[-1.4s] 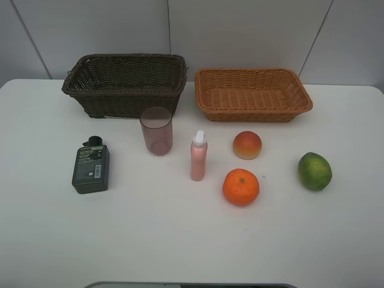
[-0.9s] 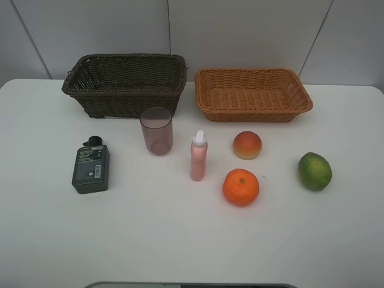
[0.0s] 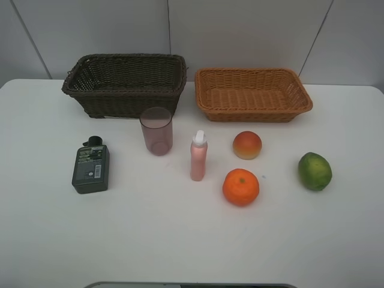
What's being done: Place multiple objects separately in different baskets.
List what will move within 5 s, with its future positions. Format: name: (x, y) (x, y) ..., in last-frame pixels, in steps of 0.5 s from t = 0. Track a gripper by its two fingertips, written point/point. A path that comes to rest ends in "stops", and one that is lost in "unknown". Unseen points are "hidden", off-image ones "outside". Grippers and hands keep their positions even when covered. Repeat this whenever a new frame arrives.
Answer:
green lime: (315, 172) (315, 172) (315, 172) (315, 172) (315, 172) (315, 172) (315, 172) (315, 172) (315, 172) (315, 169) (300, 120)
black robot gripper: outside outside outside (329, 139)/(376, 143) (313, 160)/(357, 163) (303, 161)/(345, 162) (298, 169)/(339, 169) (294, 178)/(333, 176) (295, 179)/(331, 175) (296, 175)/(332, 171) (281, 127)/(317, 121)

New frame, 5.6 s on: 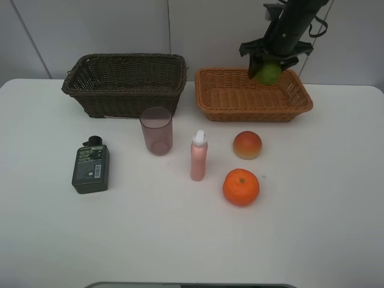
green lime: (268, 70) (257, 88) (254, 91) (250, 89) stops
black robot gripper: (251, 77)/(281, 72) (244, 94)/(270, 89) (240, 91)/(270, 88) (236, 91)/(272, 88) (235, 103)/(274, 99) (235, 124)/(277, 122) (234, 137)/(274, 136) (230, 141)/(268, 141) (228, 146)/(264, 145) (233, 148)/(264, 146) (234, 148)/(263, 146)

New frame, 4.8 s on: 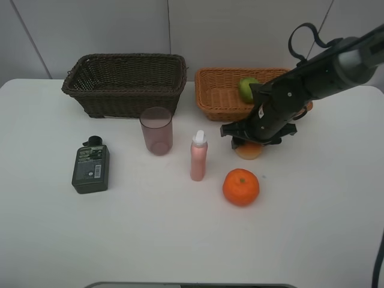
red-yellow peach: (248, 145) (248, 145) (267, 111) (279, 83) (279, 80) (275, 95) (276, 98) (277, 102) hidden hidden (277, 102)
black robot gripper: (234, 148)/(263, 146) (234, 148)/(263, 146) (250, 115)/(283, 109) (263, 87)/(296, 80) (264, 83)/(294, 78) (260, 94)/(290, 90) (258, 95)/(292, 90) (255, 95)/(294, 91) (242, 137)/(286, 130) (229, 161)/(274, 155) (221, 178)/(266, 173)

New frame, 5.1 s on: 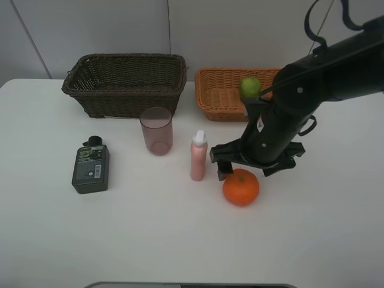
orange: (241, 187) (241, 187) (242, 187) (245, 188) (248, 177) (256, 144) (258, 108) (242, 93) (227, 81) (225, 85) (223, 91)
black robot gripper: (221, 180)/(266, 175) (221, 188)/(264, 183) (221, 193)/(263, 188) (224, 193)/(263, 186) (227, 183)/(266, 175) (234, 151)/(276, 142) (238, 114)/(278, 106) (224, 98)/(260, 92) (211, 84)/(243, 80) (209, 89)/(240, 85) (208, 86)/(242, 83)

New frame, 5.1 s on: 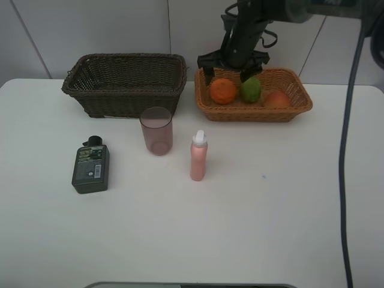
pink bottle with white cap: (199, 157) (199, 157) (199, 157) (199, 157) (199, 157) (199, 157) (202, 157) (205, 158) (205, 158) (202, 151) (194, 112)
black robot gripper: (208, 85)/(242, 82) (201, 79)/(243, 75) (195, 100)/(238, 97) (188, 121)/(233, 119) (181, 143)/(228, 141) (181, 150)/(218, 150) (189, 155)/(215, 155) (196, 161)/(213, 160) (195, 161)/(212, 161) (192, 154)/(210, 153) (184, 116)/(204, 111)

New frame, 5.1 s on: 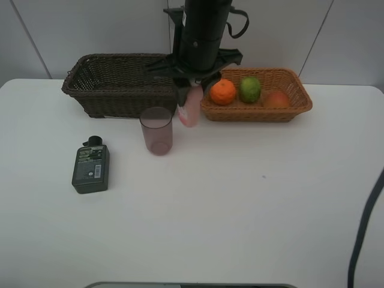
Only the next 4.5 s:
pink bottle with white cap: (192, 101) (149, 63) (147, 55) (160, 72) (162, 81) (161, 84) (161, 88) stops
black robot gripper: (181, 106)/(203, 98) (139, 66)/(161, 59) (138, 55)/(158, 51) (152, 71)/(170, 69) (173, 81)/(193, 79) (211, 86)/(237, 86) (248, 91)/(281, 92) (269, 94)/(306, 95) outside outside

